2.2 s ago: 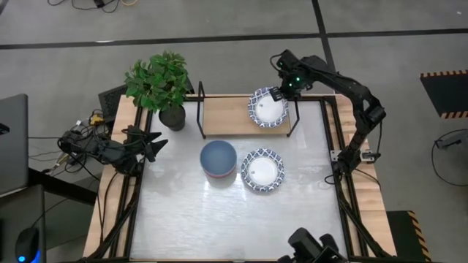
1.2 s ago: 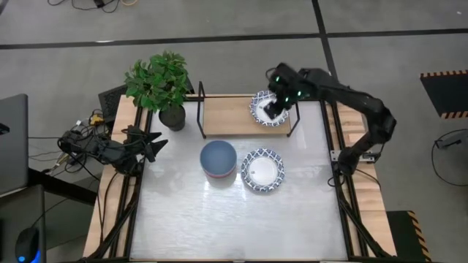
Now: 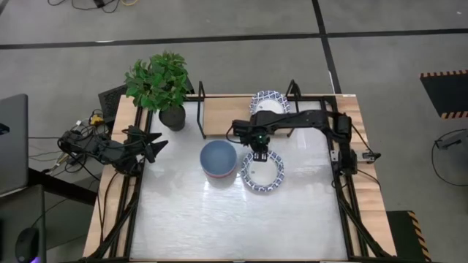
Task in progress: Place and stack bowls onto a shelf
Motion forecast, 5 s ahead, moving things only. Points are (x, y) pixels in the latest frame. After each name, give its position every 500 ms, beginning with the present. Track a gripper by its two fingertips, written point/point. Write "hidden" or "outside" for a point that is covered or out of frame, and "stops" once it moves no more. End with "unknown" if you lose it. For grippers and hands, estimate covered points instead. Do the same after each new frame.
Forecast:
blue patterned paper bowl: (263, 171) (262, 175) (262, 175) (262, 175) (263, 175) (263, 174) (262, 169) (262, 167) (251, 118) (264, 94) (267, 101)
robot's right gripper: (261, 149)/(262, 143) (260, 153)/(260, 147) (259, 155)/(259, 150) (258, 156)/(258, 151) (261, 156)/(261, 152) (261, 154)/(261, 154) (261, 150)/(261, 150) (263, 146)/(263, 146) (265, 103)/(265, 103) (278, 84)/(278, 84) (282, 90)/(282, 90)

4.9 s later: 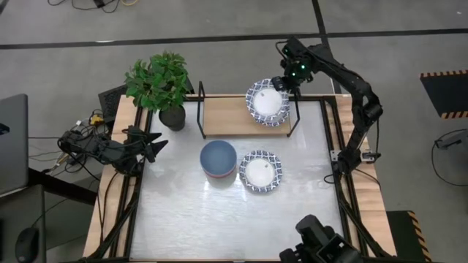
blue patterned paper bowl: (260, 171) (260, 171) (260, 171) (260, 171) (260, 171) (260, 171) (260, 171) (262, 169) (262, 169) (253, 149) (261, 107)
robot's right gripper: (282, 90)/(282, 90) (284, 92)/(284, 92) (285, 93)/(286, 93) (282, 91)/(286, 90) (275, 96)/(280, 93) (267, 133)/(271, 128) (275, 159)/(280, 155) (274, 160)/(278, 156) (276, 159)/(276, 159) (261, 142)/(261, 141) (277, 96)/(277, 96)

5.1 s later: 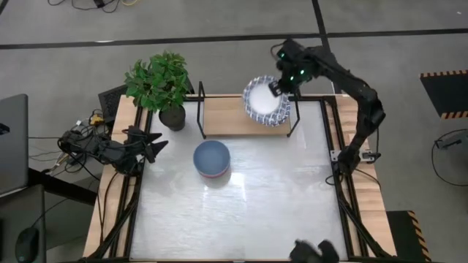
blue patterned paper bowl: (270, 109) (270, 109) (270, 109) (270, 109) (270, 109) (268, 110) (267, 111) (266, 112) (264, 113) stops
blue patterned paper bowl: (270, 107) (270, 107) (270, 107) (270, 107) (270, 107) (268, 108) (267, 110) (266, 110) (264, 111) stops
blue patterned paper bowl: (264, 98) (268, 99) (272, 101) (271, 102) (271, 102) (271, 103) (271, 104) (269, 106) (267, 107) (265, 108) (263, 110)

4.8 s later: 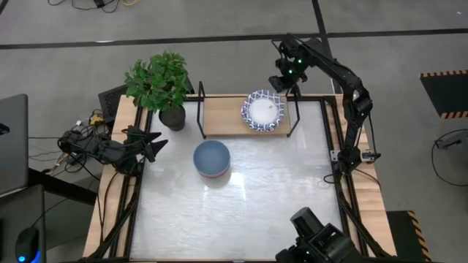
robot's right gripper: (276, 93)/(279, 92) (268, 98)/(269, 97) (241, 114)/(242, 114) (239, 119)/(239, 118) (246, 118)/(247, 117) (226, 127)/(227, 126) (216, 133)/(218, 126) (211, 137)/(214, 131) (214, 140)/(216, 134) stops

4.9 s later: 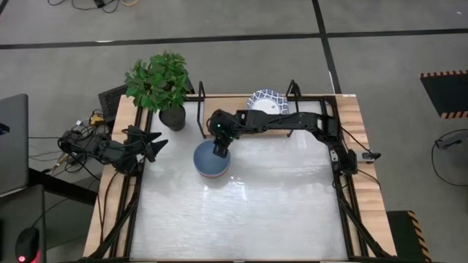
blue bowl: (212, 158) (212, 158) (214, 156) (212, 142) (217, 117) (220, 102) (221, 104) (223, 107) stops
robot's right gripper: (213, 143)/(215, 137) (215, 143)/(216, 140) (217, 140)/(218, 139) (214, 123)/(215, 123) (230, 92)/(230, 92) (229, 89)/(229, 89) (229, 95)/(230, 95) (232, 97)/(232, 96) (234, 98)/(234, 98) (233, 99)/(234, 98) (231, 91)/(234, 89)

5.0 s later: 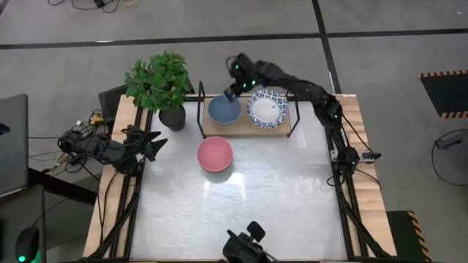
pink bowl: (215, 154) (215, 154) (215, 154) (215, 155) (215, 156) (212, 156) (213, 153) (218, 121) (222, 102) (224, 103) (225, 106)
robot's right gripper: (231, 91)/(234, 89) (215, 112)/(217, 108) (211, 135)/(212, 130) (211, 138)/(212, 134) (213, 143)/(214, 138) (213, 140)/(213, 140) (214, 136)/(214, 135) (223, 106)/(224, 106) (232, 87)/(233, 87) (233, 94)/(233, 94) (235, 95)/(236, 94)

